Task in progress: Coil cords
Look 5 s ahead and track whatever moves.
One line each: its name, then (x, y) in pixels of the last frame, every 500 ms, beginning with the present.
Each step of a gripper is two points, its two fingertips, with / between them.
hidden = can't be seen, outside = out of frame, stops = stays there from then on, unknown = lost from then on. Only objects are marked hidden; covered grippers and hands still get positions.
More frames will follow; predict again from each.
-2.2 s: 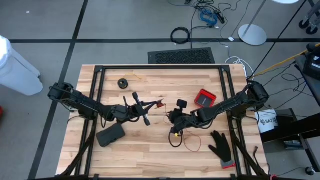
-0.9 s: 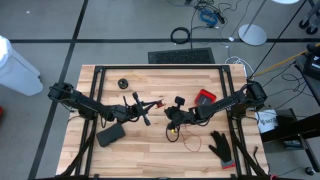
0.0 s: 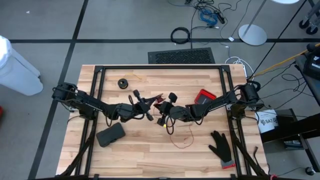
thin red wire: (175, 128) (178, 128) (180, 128) (181, 127) (181, 127) (181, 127) (181, 127) (181, 127) (181, 127) (183, 128) (185, 129)
robot's right gripper: (154, 104)/(154, 104) (159, 104)/(159, 104) (167, 103)/(167, 103) (169, 102)/(169, 101) (172, 109)/(173, 106) (162, 117)/(163, 113) (161, 113)/(162, 109) (163, 114)/(164, 110) (159, 110)/(161, 107) (162, 110)/(162, 110) (187, 137)/(187, 137)

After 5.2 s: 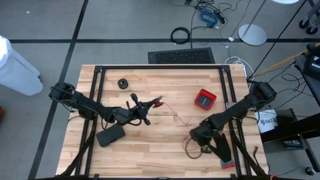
thin red wire: (186, 130) (195, 131) (186, 132) stops
robot's left gripper: (155, 101)/(155, 101) (155, 101)/(155, 101) (155, 101)/(155, 101) (155, 101)/(155, 101) (155, 101)/(155, 101) (155, 101)/(155, 101) (156, 97)/(156, 97) (157, 95)/(157, 95) (158, 96)/(158, 96) stops
robot's right gripper: (202, 145)/(202, 145) (231, 147)/(231, 147) (208, 157)/(208, 155) (192, 141)/(192, 136) (182, 133)/(183, 128) (174, 128)/(175, 123) (173, 119)/(174, 114) (169, 115)/(171, 110) (171, 110)/(173, 106) (171, 114)/(173, 110) (170, 111)/(171, 108)

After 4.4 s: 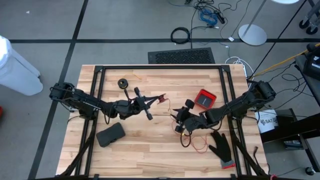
red wire spool: (162, 98) (162, 100) (162, 100) (163, 101) (163, 101) (162, 100) (162, 100) (163, 101) (165, 102) stops
thin red wire: (187, 132) (187, 132) (187, 132) (188, 133) (188, 130) (184, 126) stops
robot's left gripper: (158, 97)/(158, 97) (159, 98)/(159, 98) (158, 98)/(158, 98) (159, 98)/(159, 98) (159, 98)/(159, 98) (158, 97)/(158, 97) (159, 98)/(159, 98) (159, 99)/(159, 99) (161, 100)/(161, 100) (163, 103)/(163, 103) (163, 98)/(163, 98)
robot's right gripper: (171, 114)/(173, 110) (170, 111)/(171, 107) (172, 113)/(172, 113) (178, 127)/(178, 127) (168, 110)/(168, 110) (161, 108)/(161, 108) (161, 108)/(161, 108) (166, 105)/(166, 105) (166, 107)/(166, 107) (165, 108)/(165, 108) (167, 118)/(167, 118)

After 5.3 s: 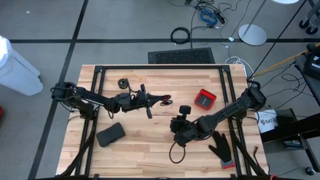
thin red wire: (183, 127) (184, 127) (185, 127) (185, 127) (186, 127) (186, 129) (186, 130) (185, 130) (185, 130) (185, 130) (189, 132)
robot's right gripper: (171, 120)/(172, 118) (176, 124)/(178, 119) (173, 120)/(175, 117) (175, 118)/(177, 114) (177, 117)/(177, 117) (183, 136)/(183, 136) (183, 131)/(184, 129) (176, 125)/(179, 120) (176, 124)/(179, 119) (173, 124)/(174, 121) (181, 140)/(181, 140)

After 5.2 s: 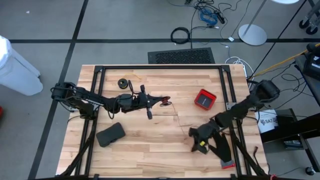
thin red wire: (190, 132) (196, 136) (199, 138) (198, 138) (192, 139) (191, 140) (191, 140) (191, 140) (191, 139) (190, 138) (189, 136)
robot's right gripper: (191, 151)/(191, 151) (208, 163)/(208, 163) (228, 171)/(228, 171) (215, 160)/(215, 159) (195, 137)/(197, 130) (181, 115)/(184, 111) (177, 112)/(179, 108) (179, 118)/(182, 113) (178, 112)/(180, 108) (177, 103)/(177, 103) (168, 100)/(168, 100)

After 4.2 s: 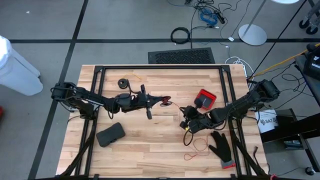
red wire spool: (166, 101) (167, 99) (167, 97) (167, 94) (166, 92) (164, 90) (164, 92) (165, 98) (165, 103) (164, 104) (162, 102)
thin red wire: (191, 139) (190, 137) (188, 135) (187, 133) (185, 132) (183, 130) (183, 127) (185, 127) (185, 126) stops
robot's left gripper: (162, 98)/(162, 98) (162, 97)/(162, 97) (164, 95)/(164, 95) (163, 93)/(163, 93) (161, 91)/(161, 91) (160, 89)/(160, 89) (160, 91)/(160, 91) (161, 97)/(161, 97) (162, 103)/(162, 103) (160, 102)/(160, 102) (158, 101)/(158, 101)
robot's right gripper: (180, 108)/(180, 108) (171, 101)/(171, 101) (166, 101)/(166, 101) (165, 100)/(165, 100) (166, 96)/(166, 96) (162, 96)/(162, 96) (158, 98)/(158, 98) (164, 100)/(164, 100) (171, 100)/(171, 100) (176, 96)/(176, 96) (180, 108)/(180, 106)

